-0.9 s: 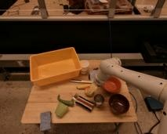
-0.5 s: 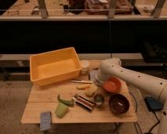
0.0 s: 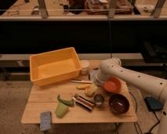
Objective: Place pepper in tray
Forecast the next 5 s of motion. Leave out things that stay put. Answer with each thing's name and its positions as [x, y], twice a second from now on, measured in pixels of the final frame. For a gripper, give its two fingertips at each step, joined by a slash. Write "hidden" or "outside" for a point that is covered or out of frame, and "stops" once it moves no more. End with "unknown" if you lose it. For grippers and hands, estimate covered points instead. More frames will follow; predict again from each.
robot's right gripper: [89, 91]/[96, 80] [89, 91]/[96, 80] [89, 91]/[96, 80] [88, 92]/[96, 80] [82, 95]/[88, 79] [81, 96]/[87, 79] [73, 102]/[76, 83] [72, 100]/[73, 90] [71, 105]/[72, 90] [69, 108]/[70, 92] [68, 109]/[69, 94]

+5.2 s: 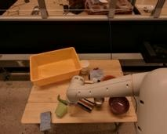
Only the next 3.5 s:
green chili pepper: [66, 102] [66, 102] [66, 102] [67, 99] [70, 87] [70, 71] [63, 58] [50, 53]
robot's right gripper: [69, 110]/[69, 94] [69, 110]/[70, 95] [70, 104]/[71, 98] [72, 102]/[72, 96] [76, 92]/[78, 85] [76, 76]/[78, 70] [67, 62]/[69, 57] [54, 60]/[58, 52]

